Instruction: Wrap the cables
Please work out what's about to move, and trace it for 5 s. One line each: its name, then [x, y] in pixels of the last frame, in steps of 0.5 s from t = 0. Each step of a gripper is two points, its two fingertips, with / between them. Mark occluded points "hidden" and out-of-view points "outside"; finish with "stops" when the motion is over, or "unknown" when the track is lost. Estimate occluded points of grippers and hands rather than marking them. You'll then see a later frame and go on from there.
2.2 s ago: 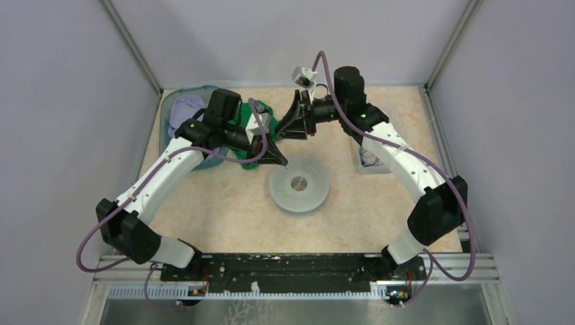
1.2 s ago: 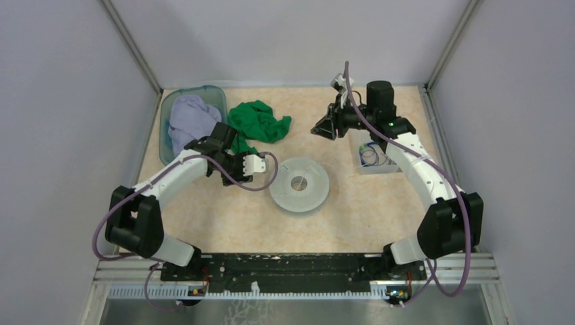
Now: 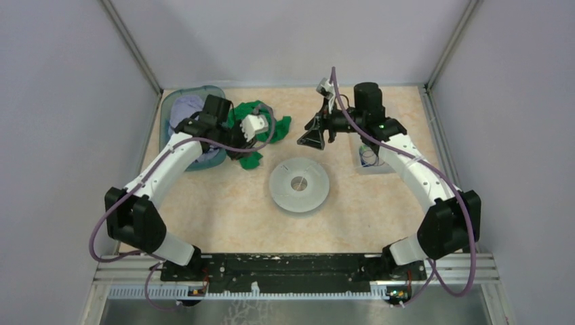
thin white cable: [272, 149] [272, 156] [271, 158] [271, 157] [271, 150] [273, 135] [284, 145] [290, 146] [287, 143] [285, 137] [291, 134]
robot's left gripper: [249, 149]/[251, 154] [232, 163]/[235, 176] [237, 164]/[237, 174] [237, 161]/[237, 172] [242, 164]/[242, 164] [266, 123]/[266, 123] [284, 128]/[284, 128] [287, 130]/[287, 130] [283, 124]/[284, 125] [266, 105]/[276, 128] [295, 121]/[297, 147]
robot's right gripper: [297, 141]/[304, 128] [300, 146]/[307, 132] [301, 148]/[308, 134] [301, 150]/[309, 137] [301, 152]/[308, 139] [290, 147]/[296, 135] [290, 139]/[299, 125] [302, 129]/[306, 122] [298, 127]/[299, 126] [307, 108]/[307, 108] [308, 103]/[308, 103]

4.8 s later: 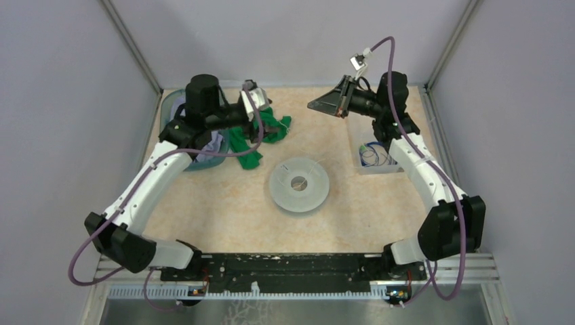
thin white cable: [287, 134] [296, 135] [303, 134] [307, 139] [306, 154] [307, 153] [320, 143] [377, 91] [390, 85] [385, 93] [375, 78]
robot's left gripper: [274, 104]/[281, 129] [301, 128]/[303, 143] [297, 141]/[297, 141] [296, 142]/[296, 142] [299, 153]/[299, 153] [300, 154]/[300, 154] [294, 136]/[296, 154] [280, 141]/[283, 167] [296, 181]/[291, 205] [297, 193]/[291, 216] [296, 194]/[292, 213]
robot's right gripper: [309, 104]/[309, 104] [307, 103]/[307, 103] [320, 108]/[323, 110] [331, 121]/[339, 107] [321, 146]/[323, 126] [321, 139]/[321, 136] [340, 118]/[341, 117] [434, 44]/[435, 44] [402, 79]/[403, 79] [397, 87]/[397, 86] [388, 76]/[388, 76]

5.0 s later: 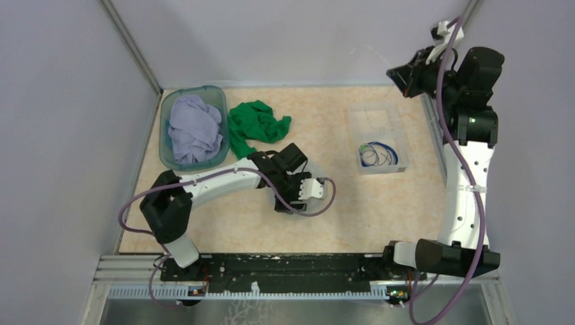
translucent grey spool: [297, 184] [298, 146] [291, 166] [291, 165] [291, 164] [291, 163] [289, 159] [289, 159] [286, 159] stops
thin white cable: [375, 77] [361, 59] [340, 96] [335, 112] [330, 127] [323, 141] [310, 150] [306, 151] [303, 148] [300, 147] [297, 146]
robot's left gripper: [295, 193]/[292, 212] [293, 149]/[297, 165] [287, 163]/[290, 163] [288, 161]/[288, 157] [289, 160]/[288, 155] [287, 157]/[287, 153] [285, 156]/[287, 154] [285, 156]/[286, 155] [284, 157]/[286, 155] [283, 157]/[286, 154] [278, 151]/[285, 151]
robot's right gripper: [389, 70]/[389, 70] [375, 31]/[376, 31] [353, 83]/[353, 83] [349, 98]/[349, 97] [343, 108]/[343, 108] [336, 130]/[336, 130] [323, 151]/[323, 150] [315, 150]/[315, 150] [312, 148]/[312, 148] [309, 148]/[309, 148] [305, 146]/[305, 146]

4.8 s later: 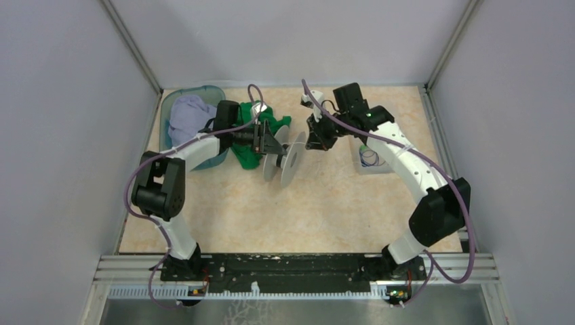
translucent grey spool: [285, 156] [284, 158] [285, 159] [285, 160] [286, 162] [288, 164] [282, 157] [271, 139] [275, 140] [272, 136] [269, 134]
thin white cable: [297, 146] [296, 146] [296, 148] [296, 149] [297, 150] [298, 150] [300, 147] [302, 141] [311, 148] [309, 144] [307, 141]
robot's left gripper: [280, 153]/[286, 152] [274, 149]/[283, 150] [277, 148]/[285, 152] [280, 147]/[285, 151] [280, 147]/[282, 149] [284, 151]/[284, 151] [275, 143]/[275, 143] [261, 124]/[261, 124] [264, 125]/[264, 125] [263, 124]/[263, 124] [255, 120]/[255, 120]
robot's right gripper: [306, 147]/[306, 147] [305, 147]/[305, 147] [305, 146]/[305, 146] [304, 147]/[305, 147] [306, 146]/[306, 146] [306, 146]/[306, 146] [309, 138]/[315, 132] [314, 142]/[323, 127] [315, 154]/[321, 137] [315, 151]/[317, 145] [317, 145]/[317, 145]

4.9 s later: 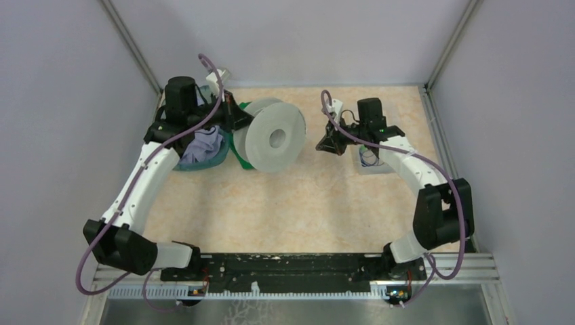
translucent grey spool: [270, 135] [266, 127] [262, 120] [262, 117] [258, 118] [255, 120] [262, 126] [267, 132] [269, 134] [267, 133] [262, 129]
thin white cable: [307, 141] [302, 140] [296, 141] [289, 150] [280, 153] [273, 156] [280, 157] [287, 156] [288, 144] [291, 143] [293, 154]
robot's left gripper: [255, 119]/[255, 119] [249, 114]/[249, 114] [246, 108]/[246, 108] [245, 104]/[245, 104] [241, 106]/[241, 106] [243, 108]/[243, 108] [249, 112]/[249, 112] [259, 121]/[259, 121] [261, 125]/[261, 125] [255, 118]/[255, 118] [250, 116]/[250, 116]
robot's right gripper: [316, 147]/[317, 147] [318, 145]/[318, 145] [304, 157]/[304, 156] [295, 166]/[295, 165] [276, 172]/[276, 171] [267, 170]/[267, 169] [259, 160]/[260, 159] [269, 123]/[270, 123] [293, 107]/[294, 107] [309, 144]/[318, 135] [313, 173]/[320, 156]

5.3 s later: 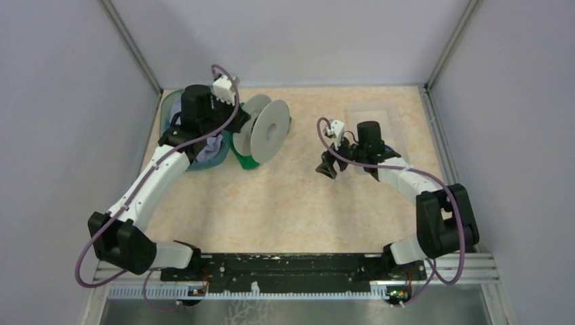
translucent grey spool: [261, 128] [261, 125] [261, 123] [259, 123] [255, 124] [259, 130] [266, 136] [270, 137] [269, 134] [266, 131] [262, 127]
thin white cable: [295, 153] [295, 149] [296, 147] [288, 152] [278, 158] [282, 148] [294, 138] [300, 139] [300, 143] [300, 148] [299, 153]
robot's left gripper: [249, 116]/[249, 116] [249, 113]/[249, 113] [249, 111]/[249, 111] [243, 107]/[243, 107] [242, 107]/[242, 107] [251, 118]/[251, 118] [256, 125]/[256, 125] [260, 124]/[260, 124] [256, 121]/[256, 121] [248, 117]/[248, 117] [247, 114]/[247, 114]
robot's right gripper: [316, 169]/[326, 152] [317, 164]/[330, 153] [317, 158]/[323, 155] [303, 165]/[303, 165] [273, 160]/[273, 160] [280, 117]/[280, 117] [304, 103]/[304, 103] [312, 121]/[312, 121] [306, 141]/[307, 141] [308, 142]/[316, 135] [312, 167]/[319, 151]

